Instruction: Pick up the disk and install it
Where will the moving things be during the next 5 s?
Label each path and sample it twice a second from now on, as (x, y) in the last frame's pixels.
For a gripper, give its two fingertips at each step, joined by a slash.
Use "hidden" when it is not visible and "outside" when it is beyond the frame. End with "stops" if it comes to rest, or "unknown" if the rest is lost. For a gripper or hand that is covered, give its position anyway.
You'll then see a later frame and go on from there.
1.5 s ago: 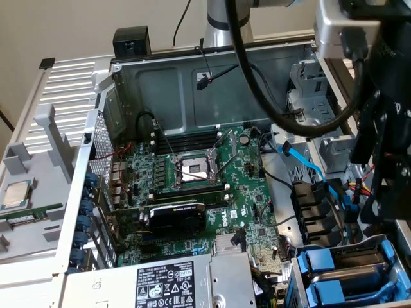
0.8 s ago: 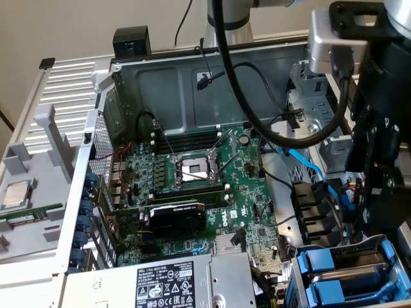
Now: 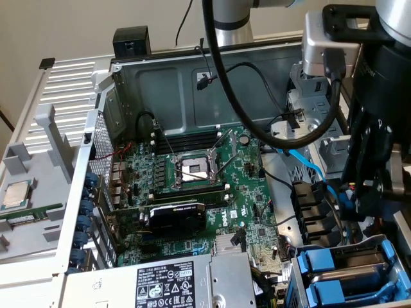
black robot gripper: (347, 182)/(357, 220) (345, 186)/(354, 219) (343, 191)/(351, 218) (340, 196)/(347, 216) (341, 196)/(349, 215) (342, 197)/(351, 214) (346, 200)/(356, 216) (350, 202)/(360, 218) (353, 204)/(362, 219) stops

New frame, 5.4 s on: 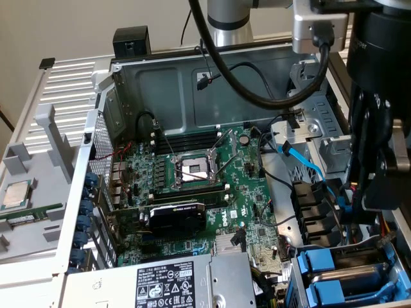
black robot gripper: (353, 204)/(363, 223) (358, 182)/(370, 215) (363, 173)/(376, 212) (367, 179)/(380, 220) (369, 183)/(382, 226) (369, 185)/(382, 229) (370, 187)/(382, 232) (369, 189)/(380, 235) (366, 190)/(377, 236) (364, 191)/(374, 237) (362, 194)/(372, 241)

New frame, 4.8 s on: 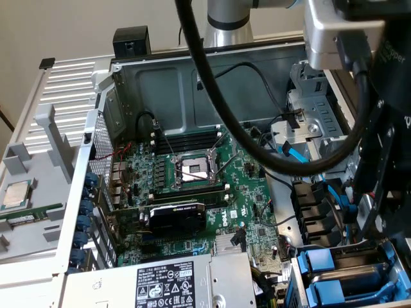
black robot gripper: (362, 192)/(372, 238) (362, 197)/(372, 244) (362, 201)/(372, 251) (360, 206)/(372, 256) (357, 210)/(372, 258) (359, 209)/(378, 258) (360, 210)/(380, 260) (361, 212)/(381, 262) (360, 215)/(380, 265) (360, 218)/(380, 268) (361, 220)/(385, 269)

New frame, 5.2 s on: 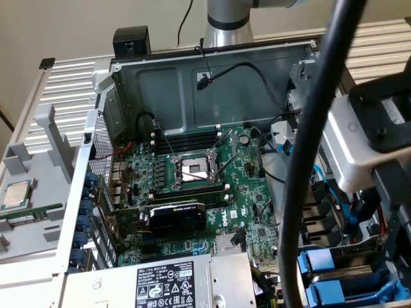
black robot gripper: (362, 220)/(387, 269) (361, 221)/(388, 269) (361, 222)/(387, 269) (361, 225)/(387, 272) (361, 228)/(386, 273) stops

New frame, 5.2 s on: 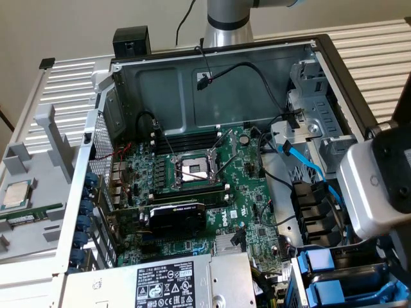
black robot gripper: (363, 232)/(387, 275) (363, 232)/(385, 273) (363, 230)/(384, 268) (360, 225)/(380, 260) (356, 220)/(373, 251) (352, 216)/(365, 246) (348, 214)/(359, 242) (344, 214)/(354, 242) (340, 214)/(349, 241) stops

